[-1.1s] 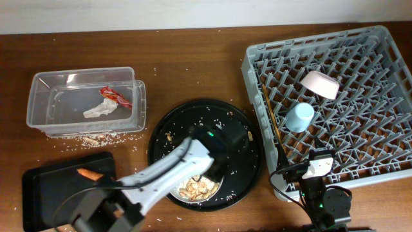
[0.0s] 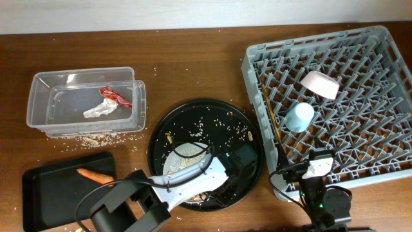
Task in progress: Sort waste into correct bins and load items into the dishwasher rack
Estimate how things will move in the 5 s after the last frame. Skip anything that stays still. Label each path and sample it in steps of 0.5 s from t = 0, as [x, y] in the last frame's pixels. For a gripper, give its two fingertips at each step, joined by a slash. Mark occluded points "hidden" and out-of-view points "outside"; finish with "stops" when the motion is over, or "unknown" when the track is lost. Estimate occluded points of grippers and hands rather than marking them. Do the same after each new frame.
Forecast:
grey plate: [192, 172] [186, 157] [182, 152] [179, 154] [166, 145] [145, 144] [110, 164] [92, 172] [87, 172] [83, 171] [111, 144]
rice and peanut shell scraps: [191, 177] [183, 160] [178, 154] [175, 156] [162, 146] [142, 148] [110, 175] [93, 189] [90, 192] [87, 195] [86, 193]
left gripper: [220, 202]/[211, 193] [214, 189]/[204, 179] [211, 184]/[201, 174] [211, 185]/[201, 175] [200, 165]/[193, 159] [179, 152]/[174, 150] [140, 157]/[136, 158] [117, 159]/[112, 164] [106, 160]/[101, 166] [95, 162]/[90, 168] [118, 144]/[115, 150]

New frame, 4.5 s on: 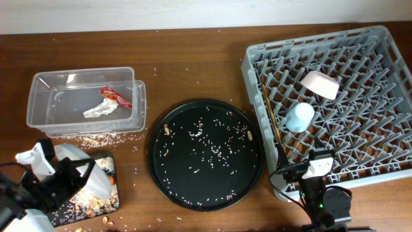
grey plate: [82, 171] [113, 142] [156, 121] [214, 108] [248, 80] [269, 86] [273, 85] stops
left gripper: [94, 162]/[89, 168] [120, 143]/[117, 149] [162, 128]/[159, 134] [220, 114]/[215, 120] [249, 80]/[245, 84] [258, 77]/[256, 83] [224, 82]/[238, 96] [152, 131]/[164, 156] [106, 126]/[153, 142] [112, 142]/[151, 151] [115, 145]/[151, 153]

